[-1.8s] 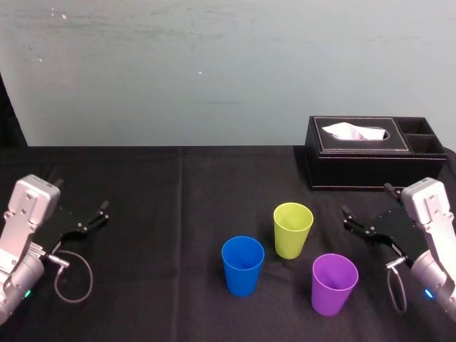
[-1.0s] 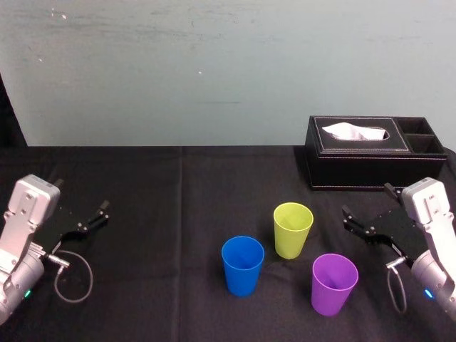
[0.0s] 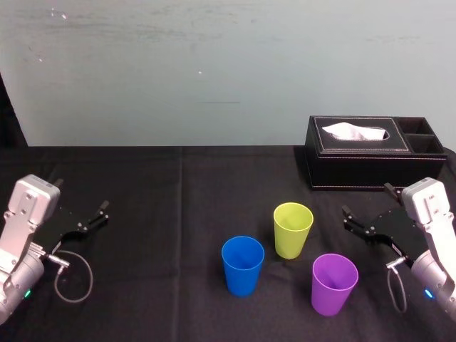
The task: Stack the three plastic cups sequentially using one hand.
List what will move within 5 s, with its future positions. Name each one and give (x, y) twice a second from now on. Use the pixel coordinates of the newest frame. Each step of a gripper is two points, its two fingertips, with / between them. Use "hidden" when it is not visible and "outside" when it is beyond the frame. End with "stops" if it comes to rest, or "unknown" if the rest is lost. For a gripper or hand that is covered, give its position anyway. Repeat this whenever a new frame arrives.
robot's right gripper: (345, 206)/(385, 186) (344, 203)/(384, 184) (351, 205)/(393, 186) (368, 249)/(410, 230) (371, 304)/(412, 284) (344, 318)/(383, 295) (330, 309)/(369, 286) (319, 301)/(357, 279) (317, 291)/(355, 271) (315, 287)/(353, 267) (312, 281)/(350, 262)

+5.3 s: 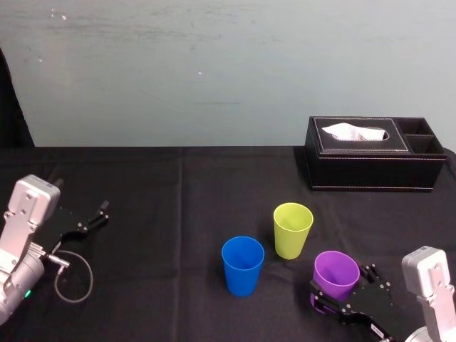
purple plastic cup: (334, 281) (337, 279) (340, 264) (319, 221) (286, 199) (268, 203) (255, 211) (241, 219) (241, 225) (243, 230) (246, 235)
robot's right gripper: (312, 282)/(350, 262) (316, 279)/(346, 264) (318, 265)/(347, 250) (298, 223)/(325, 205) (265, 199)/(290, 180) (233, 204)/(255, 183) (221, 215)/(243, 193) (220, 225)/(242, 202) (223, 230)/(244, 207) (224, 235)/(245, 213) (228, 241)/(250, 218)

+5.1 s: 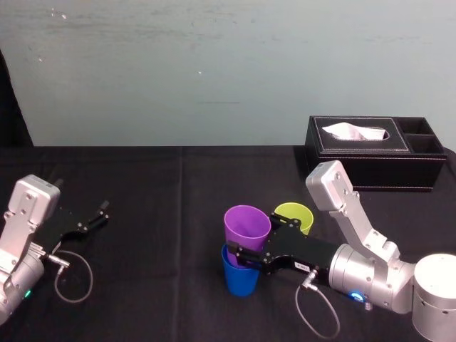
purple plastic cup: (247, 236) (245, 240) (244, 246) (243, 260) stops
robot's right gripper: (229, 242)/(250, 220) (227, 249)/(248, 227) (225, 251)/(249, 226) (225, 247)/(254, 216) (245, 232)/(278, 198) (299, 257)/(337, 236) (309, 255)/(346, 237) (297, 248)/(333, 231) (288, 241)/(323, 224) (282, 239)/(317, 222) (277, 235)/(311, 219)

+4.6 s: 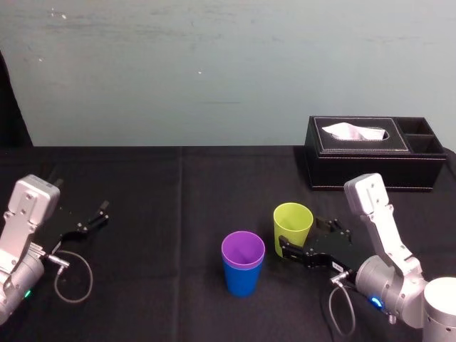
lime green plastic cup: (292, 229) (292, 229) (292, 229) (292, 229) (292, 228) (291, 221) (289, 201) (277, 194) (264, 204) (252, 217) (247, 226)
robot's right gripper: (281, 238)/(316, 221) (276, 235)/(311, 219) (273, 233)/(308, 216) (274, 233)/(307, 217) (277, 230)/(303, 218) (274, 224)/(300, 211) (274, 201)/(301, 185) (261, 197)/(288, 178) (240, 208)/(266, 188) (232, 224)/(256, 204) (231, 230)/(256, 210)

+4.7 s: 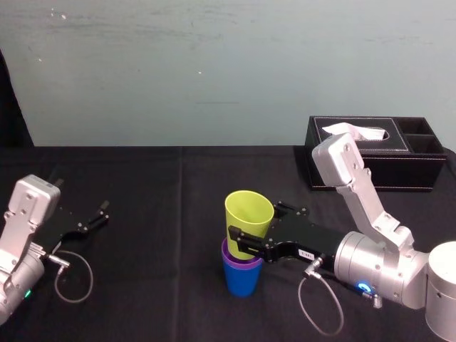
lime green plastic cup: (247, 223) (247, 227) (246, 231) (244, 237) (245, 240) (243, 254) stops
robot's right gripper: (231, 228)/(255, 208) (232, 230)/(257, 210) (231, 235)/(255, 214) (230, 241)/(253, 220) (230, 245)/(254, 224) (227, 249)/(259, 220) (235, 220)/(270, 192) (277, 205)/(316, 184) (305, 222)/(344, 208) stops

